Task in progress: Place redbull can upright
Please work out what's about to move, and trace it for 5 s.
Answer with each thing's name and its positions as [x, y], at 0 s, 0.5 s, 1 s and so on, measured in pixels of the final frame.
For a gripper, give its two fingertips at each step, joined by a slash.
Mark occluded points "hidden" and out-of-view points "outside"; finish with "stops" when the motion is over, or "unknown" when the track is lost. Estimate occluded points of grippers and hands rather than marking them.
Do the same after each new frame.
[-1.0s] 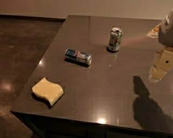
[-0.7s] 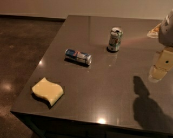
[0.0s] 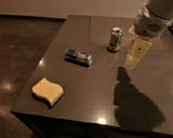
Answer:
blue and silver Red Bull can: [78, 57] [78, 57] [78, 57] [78, 57] [78, 57] [78, 57] [78, 57] [79, 58] [82, 54] [87, 50] [88, 47]
robot gripper: [129, 67]/[130, 31] [105, 63]/[108, 31] [87, 63]/[94, 32] [75, 65]/[86, 37] [68, 67]/[84, 43] [64, 68]/[81, 45] [63, 66]/[77, 49] [66, 61]/[73, 50] [70, 55]/[74, 47] [76, 48]/[79, 40] [78, 43]/[82, 35]

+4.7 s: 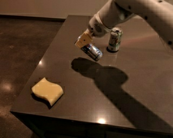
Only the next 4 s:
blue and silver Red Bull can: [89, 48] [88, 46] [88, 43] [89, 43] [89, 45] [90, 47] [90, 48] [91, 49] [92, 49]
robot gripper: [77, 45]/[81, 38] [78, 41]/[83, 34] [79, 37]/[85, 30] [82, 37]/[88, 30] [84, 40]/[91, 33] [84, 41]/[92, 35] [85, 43]/[93, 36] [84, 45]/[95, 36] [81, 49]/[99, 33]

